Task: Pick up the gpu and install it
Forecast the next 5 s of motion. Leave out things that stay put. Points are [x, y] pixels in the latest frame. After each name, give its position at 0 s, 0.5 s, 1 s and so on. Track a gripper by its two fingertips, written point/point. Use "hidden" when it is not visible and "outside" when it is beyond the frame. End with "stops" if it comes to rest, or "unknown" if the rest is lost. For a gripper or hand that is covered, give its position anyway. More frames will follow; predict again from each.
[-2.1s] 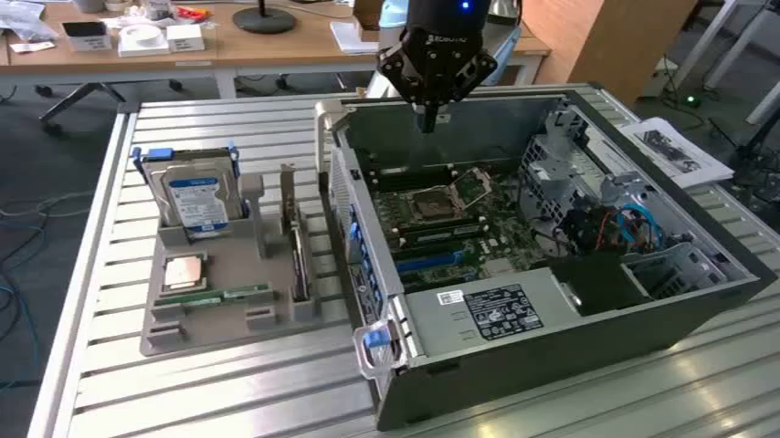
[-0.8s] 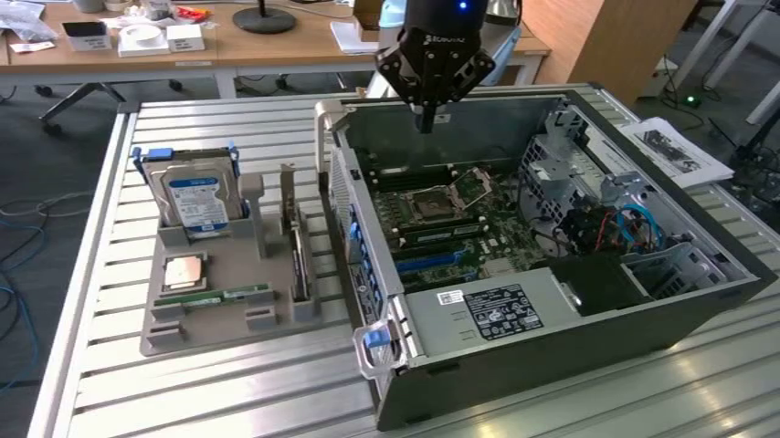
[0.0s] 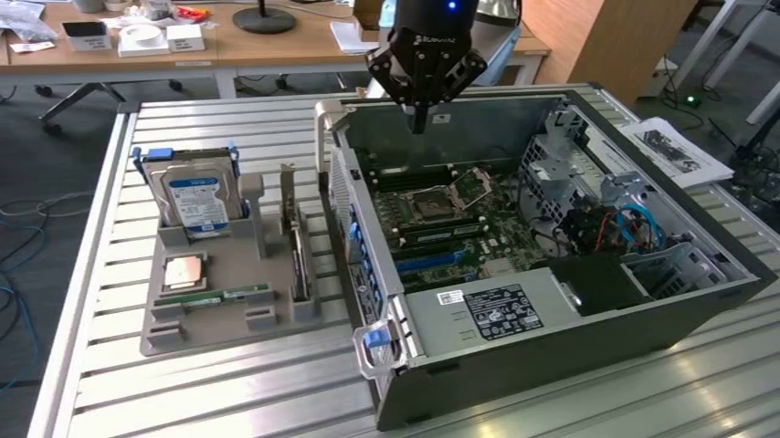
gripper: [416, 129]/[415, 129] [409, 130]/[409, 130] [403, 130]/[402, 130] [396, 131]/[395, 131] [388, 132]/[387, 132] [378, 133]/[377, 133] [367, 134]/[367, 134] [357, 134]/[357, 134] [347, 135]/[347, 135] [336, 136]/[335, 136] [325, 137]/[324, 137]

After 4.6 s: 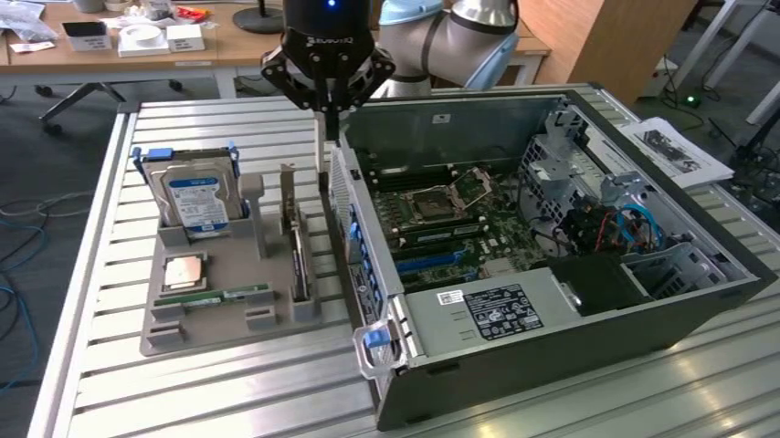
gripper: [334, 136]/[333, 136] [323, 137]/[323, 137] [315, 138]/[314, 138] [308, 138]/[307, 138] [305, 138]/[304, 138] [305, 138]/[304, 138] [303, 139]/[302, 139] [301, 144]/[301, 144] [301, 150]/[301, 150] [301, 155]/[300, 155] [300, 159]/[299, 159]

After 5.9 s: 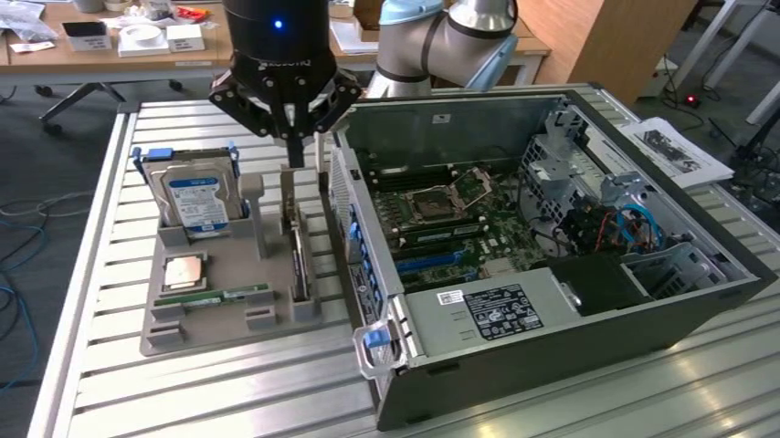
gripper: [298, 163]/[297, 163] [289, 165]/[289, 165] [280, 166]/[279, 166] [277, 166]/[277, 166] [277, 169]/[277, 169] [277, 170]/[277, 170] [277, 170]/[277, 170] [277, 170]/[277, 170] [278, 170]/[277, 170] [287, 169]/[268, 170] [293, 168]/[261, 170]

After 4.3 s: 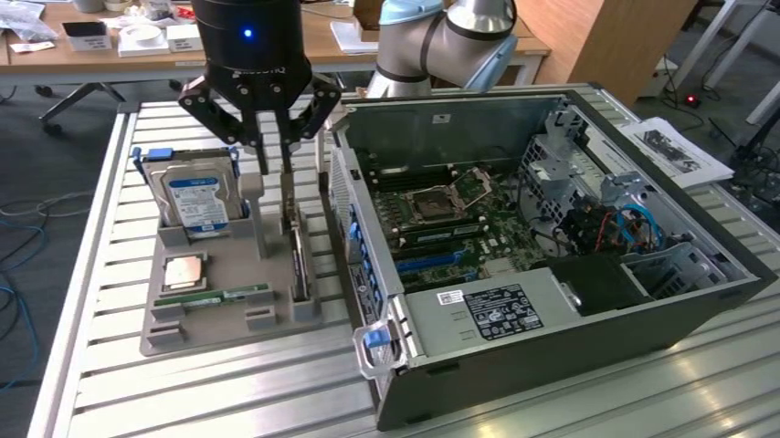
gripper: [284, 169]/[271, 170] [293, 168]/[262, 170] [293, 170]/[261, 172] [294, 176]/[262, 179] [294, 182]/[264, 185] [295, 189]/[265, 191] [296, 194]/[266, 197] [296, 200]/[267, 203] [297, 205]/[268, 208] [297, 211]/[268, 213] [297, 214]/[269, 216]

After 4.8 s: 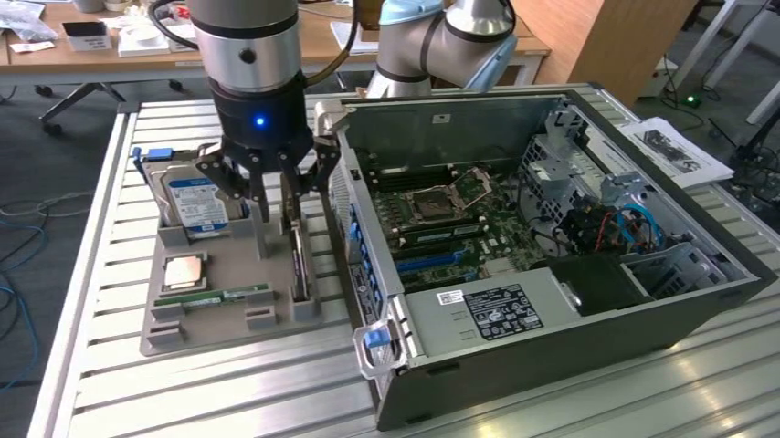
gripper: [297, 213]/[269, 216] [297, 214]/[269, 216] [302, 213]/[273, 216] [302, 213]/[274, 216] [303, 218]/[275, 221] [303, 223]/[276, 226] [303, 226]/[276, 229] [307, 226]/[280, 229] [310, 227]/[283, 230] stops

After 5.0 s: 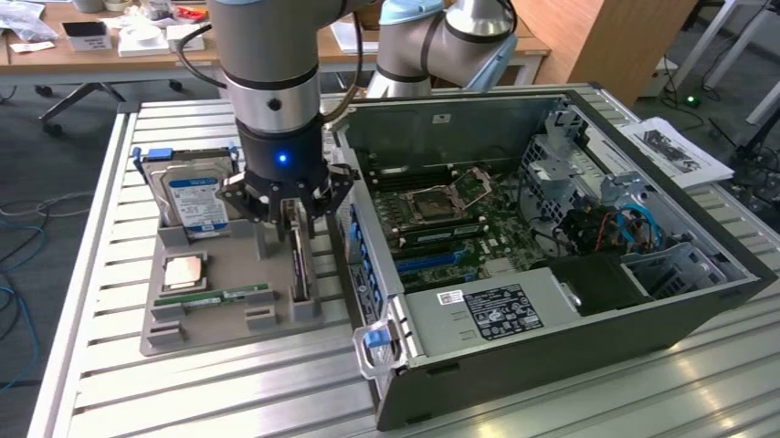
gripper: [311, 233]/[285, 236] [311, 236]/[285, 239] [311, 236]/[285, 239] [314, 235]/[282, 239] [314, 239]/[283, 242] [314, 243]/[283, 246] [315, 246]/[284, 250] stops

